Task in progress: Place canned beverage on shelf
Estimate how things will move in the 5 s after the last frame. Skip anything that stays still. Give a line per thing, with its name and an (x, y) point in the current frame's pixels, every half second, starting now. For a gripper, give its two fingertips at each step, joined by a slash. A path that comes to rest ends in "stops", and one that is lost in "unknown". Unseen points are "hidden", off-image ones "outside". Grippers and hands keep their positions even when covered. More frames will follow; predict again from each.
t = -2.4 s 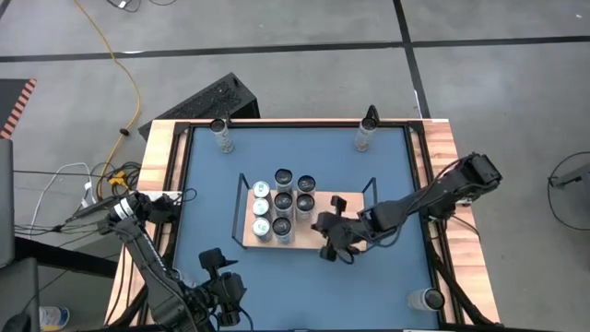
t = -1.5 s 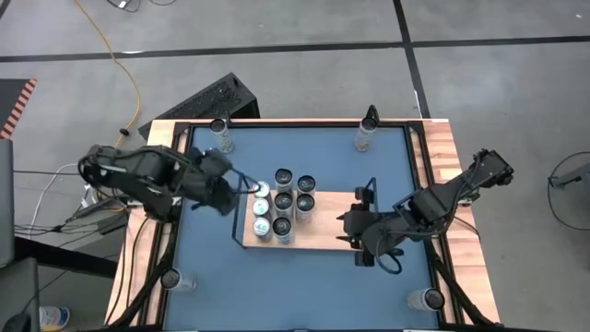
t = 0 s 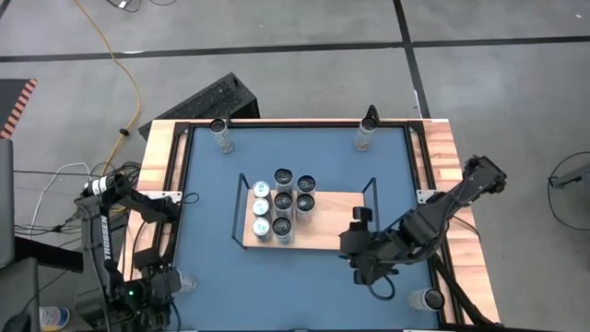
silver can with black lid: (178, 280) (178, 280) (178, 280) (178, 280) (179, 280) (180, 280) hidden (181, 281) (187, 285) (194, 290) (230, 288)
robot's left gripper: (168, 271)/(174, 297) (172, 269)/(176, 296) (168, 264)/(172, 289) (174, 269)/(177, 291) (174, 274)/(176, 285) (180, 276)/(185, 292) (177, 261)/(183, 286) (172, 260)/(178, 285) (175, 270)/(179, 294) (184, 277)/(193, 290) (216, 280)/(229, 287)

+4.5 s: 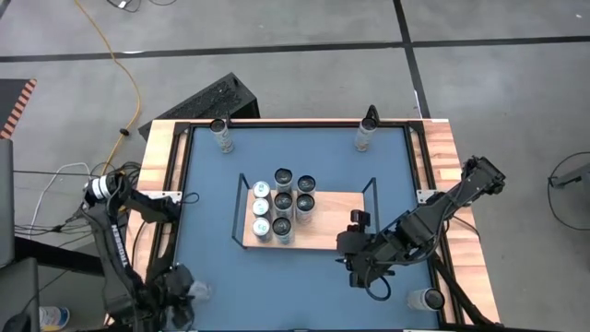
silver can with black lid: (194, 290) (230, 288) hidden hidden hidden hidden hidden (280, 273) stops
robot's left gripper: (184, 277)/(193, 290) (216, 280)/(229, 287) (230, 276)/(243, 286) (238, 276)/(251, 289) (254, 275)/(267, 287) (265, 275)/(275, 289) (271, 270)/(286, 291) (264, 275)/(279, 297) (244, 282)/(258, 306) (239, 280)/(252, 305) (240, 278)/(254, 303)
robot's right gripper: (336, 261)/(337, 244) (337, 264)/(339, 248) (343, 273)/(344, 256) (340, 275)/(341, 258) (337, 275)/(339, 259) (337, 274)/(339, 257) (337, 274)/(339, 257) (314, 278)/(315, 260) (281, 290)/(282, 270) (274, 286)/(278, 257) (276, 282)/(282, 254)

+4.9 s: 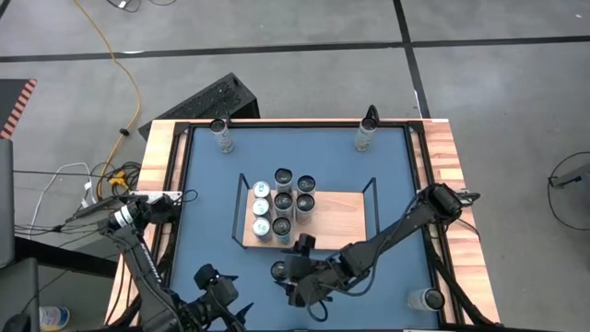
silver can with black lid: (280, 273) (280, 273) (281, 271) (315, 272) (331, 270) (325, 258) (324, 242) (320, 238) (318, 235) (317, 233) (318, 231)
robot's right gripper: (276, 281)/(282, 254) (274, 282)/(281, 255) (276, 280)/(282, 262) (305, 301)/(306, 283) (333, 278)/(331, 260) (326, 271)/(321, 253) (326, 251)/(322, 234) (323, 246)/(319, 229) (317, 241)/(313, 226) (316, 237)/(313, 220) (316, 238)/(314, 216)

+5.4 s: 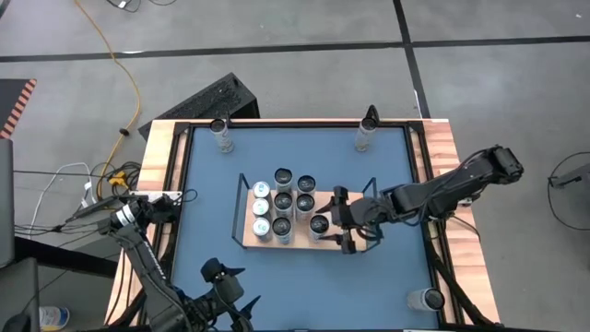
robot's right gripper: (318, 237)/(316, 214) (331, 223)/(333, 200) (340, 244)/(345, 223) (330, 261)/(336, 237) (328, 252)/(340, 234) (329, 251)/(342, 233) (328, 247)/(342, 230) (324, 242)/(339, 226) (316, 240)/(331, 223) (311, 236)/(325, 219) (309, 238)/(321, 224)

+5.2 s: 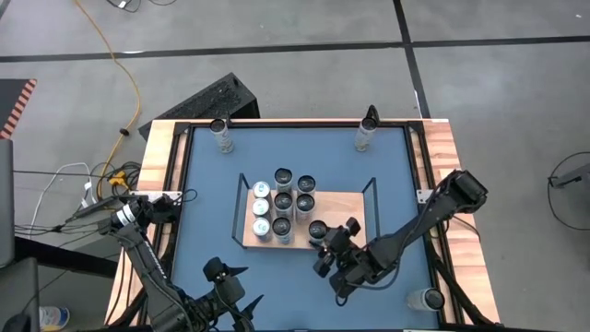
silver can with black lid: (317, 233) (319, 245) (316, 268) (322, 254) (315, 242) (311, 239) (309, 233) stops
robot's right gripper: (312, 240)/(320, 229) (315, 249)/(321, 237) (314, 276)/(313, 260) (321, 258)/(320, 242) (314, 247)/(314, 231) (312, 246)/(311, 231) (308, 241)/(308, 226) (307, 239)/(306, 225) (305, 243)/(304, 228) stops

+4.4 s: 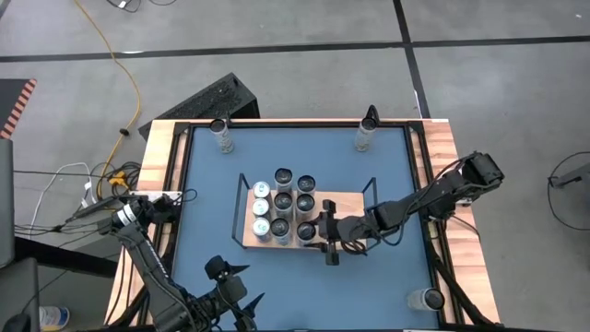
robot's left gripper: (251, 268)/(264, 294) (251, 268)/(264, 294) (251, 268)/(264, 294) (251, 268)/(264, 294) (252, 267)/(262, 298) (242, 224)/(252, 255) (236, 197)/(244, 228) (236, 211)/(238, 242) (242, 227)/(232, 260) (247, 233)/(237, 266) (247, 222)/(242, 254)
robot's right gripper: (305, 244)/(304, 228) (305, 245)/(305, 227) (307, 247)/(307, 226) (318, 252)/(318, 231) (337, 252)/(335, 229) (364, 211)/(366, 188) (362, 208)/(364, 186) (341, 236)/(341, 211) (364, 222)/(362, 196) (338, 252)/(339, 229) (329, 253)/(328, 228)

